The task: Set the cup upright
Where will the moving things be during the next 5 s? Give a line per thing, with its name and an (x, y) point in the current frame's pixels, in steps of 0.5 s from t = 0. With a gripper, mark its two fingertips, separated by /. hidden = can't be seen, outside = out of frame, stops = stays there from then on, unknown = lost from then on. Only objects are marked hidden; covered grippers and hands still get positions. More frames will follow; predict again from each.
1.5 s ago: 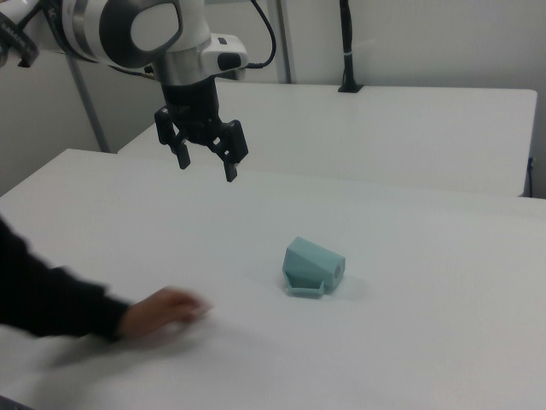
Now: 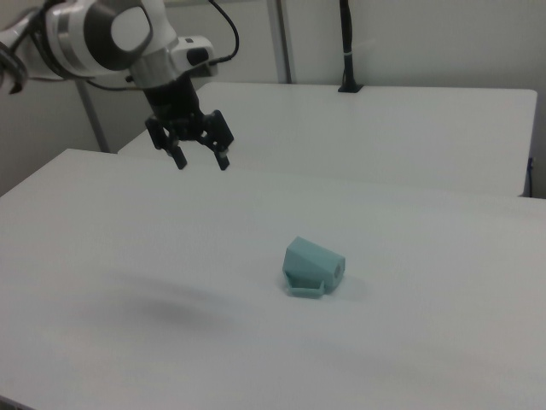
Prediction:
teal mug: (312, 266) (312, 266) (312, 266) (312, 266) (312, 266) (312, 266) (312, 266) (312, 266) (311, 265) (300, 255) (273, 246)
gripper: (225, 165)/(187, 165) (275, 202)/(241, 214) (283, 220)/(260, 234) (292, 232)/(273, 250) (305, 230)/(288, 252) (308, 224)/(294, 248) (311, 235)/(297, 259) (319, 245)/(309, 264) (322, 252)/(321, 255) (319, 248)/(318, 251) (287, 233)/(286, 234)

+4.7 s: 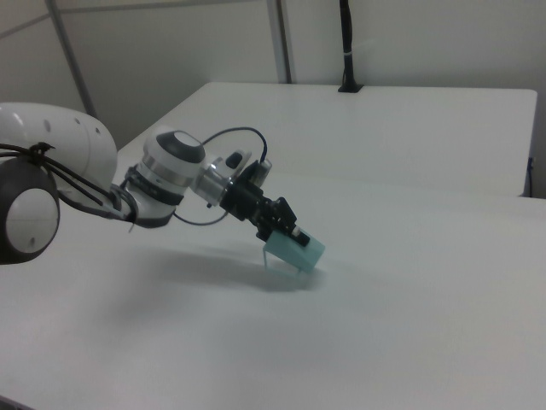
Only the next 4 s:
teal mug: (293, 249) (255, 243) (217, 238) (196, 239) (197, 248) (199, 257) stops
gripper: (307, 242)/(305, 243) (264, 229)/(262, 230) (213, 219)/(211, 218) (214, 252)/(211, 251) (215, 265)/(212, 262) (226, 262)/(202, 248) (220, 214)/(193, 200) (231, 178)/(199, 165) (229, 177)/(190, 166)

